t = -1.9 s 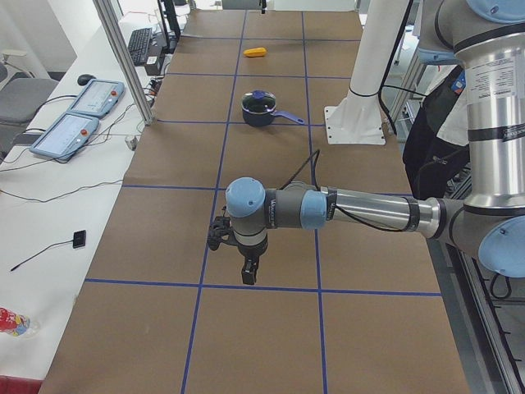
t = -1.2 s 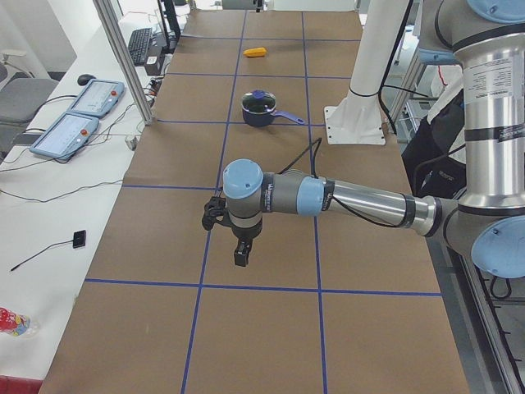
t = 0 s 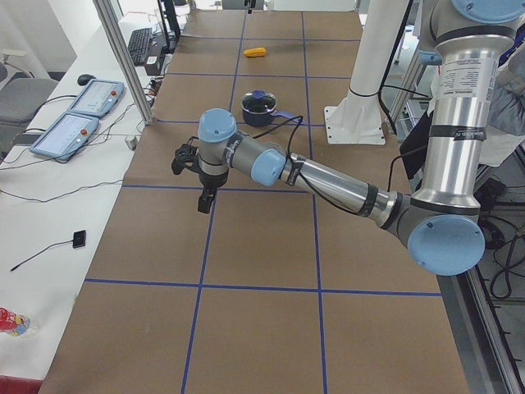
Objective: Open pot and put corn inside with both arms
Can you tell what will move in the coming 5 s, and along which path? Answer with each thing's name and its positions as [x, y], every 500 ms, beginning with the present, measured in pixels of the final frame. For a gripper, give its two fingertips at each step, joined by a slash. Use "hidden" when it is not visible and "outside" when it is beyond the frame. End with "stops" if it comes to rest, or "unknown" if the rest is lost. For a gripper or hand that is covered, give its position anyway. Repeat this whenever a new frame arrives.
glass lid with blue knob: [258, 101] [258, 101] [258, 101] [258, 101] [258, 101] [258, 101] [258, 100] [257, 98] [256, 101] [254, 127] [256, 156]
robot's left gripper: [206, 212]/[217, 188] [217, 172]/[221, 153] [238, 131]/[238, 115] [253, 106]/[253, 92] [256, 98]/[255, 85] [259, 102]/[259, 90] [260, 102]/[259, 93] [259, 101]/[260, 93] [257, 98]/[257, 90] [252, 120]/[255, 111] [255, 156]/[261, 147]

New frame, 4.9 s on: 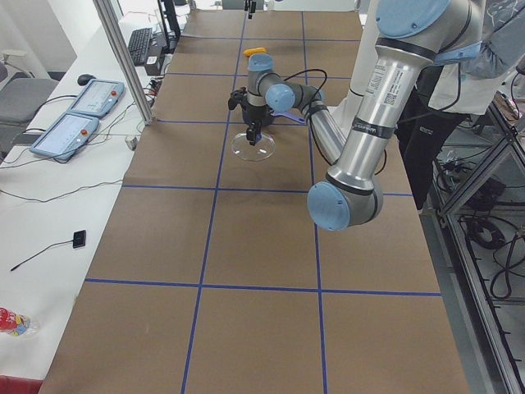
glass lid with blue knob: [253, 146] [264, 182] [272, 210] [276, 224] [279, 234] [279, 237] stops
robot's left gripper: [253, 146]/[258, 137] [262, 184]/[270, 175] [270, 215]/[277, 204] [274, 230]/[281, 217] [277, 236]/[284, 224] [278, 240]/[284, 227] [275, 241]/[285, 222] [263, 242]/[272, 221] [240, 263]/[252, 239] [241, 293]/[250, 264] [240, 295]/[248, 266]
robot's right gripper: [249, 24]/[245, 17] [249, 24]/[245, 17] [249, 25]/[245, 18] [249, 25]/[245, 18] [249, 25]/[245, 19] [249, 26]/[246, 19] [249, 26]/[246, 19] [250, 27]/[246, 21] [250, 30]/[247, 23] [255, 43]/[253, 36] [259, 57]/[257, 50]

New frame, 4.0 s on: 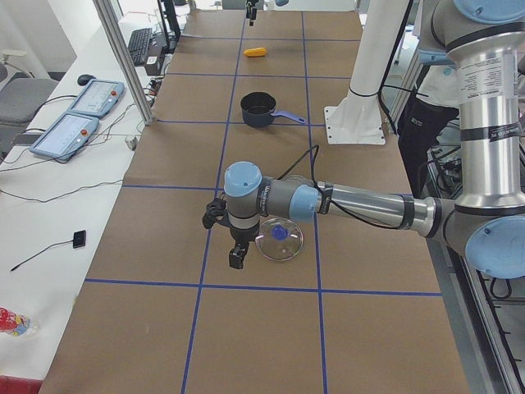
yellow corn cob: [255, 53] [255, 53] [255, 53] [253, 53] [247, 55] [242, 64] [244, 82] [254, 101] [260, 111] stops
robot's left gripper: [240, 266]/[252, 242] [241, 294]/[250, 265] [239, 295]/[248, 265] [238, 296]/[247, 266] [238, 295]/[247, 266] [238, 295]/[247, 266] [239, 296]/[248, 267] [240, 297]/[249, 267] [240, 298]/[249, 268] [241, 300]/[249, 270] [244, 289]/[247, 259]
robot's right gripper: [251, 31]/[247, 24] [256, 45]/[254, 38] [259, 58]/[257, 50] [254, 61]/[252, 55] [249, 62]/[248, 59] [239, 70]/[237, 67] [239, 90]/[238, 88] [247, 104]/[247, 101] [247, 102]/[247, 93] [231, 82]/[229, 73] [224, 54]/[220, 46]

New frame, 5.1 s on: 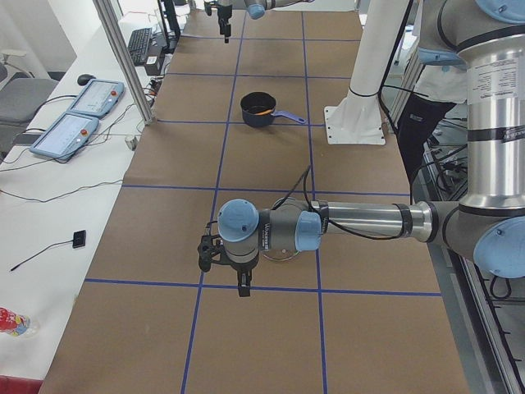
robot's right gripper: [227, 48]/[222, 41] [248, 29]/[244, 22] [257, 19]/[256, 12] [260, 15]/[258, 8] stops

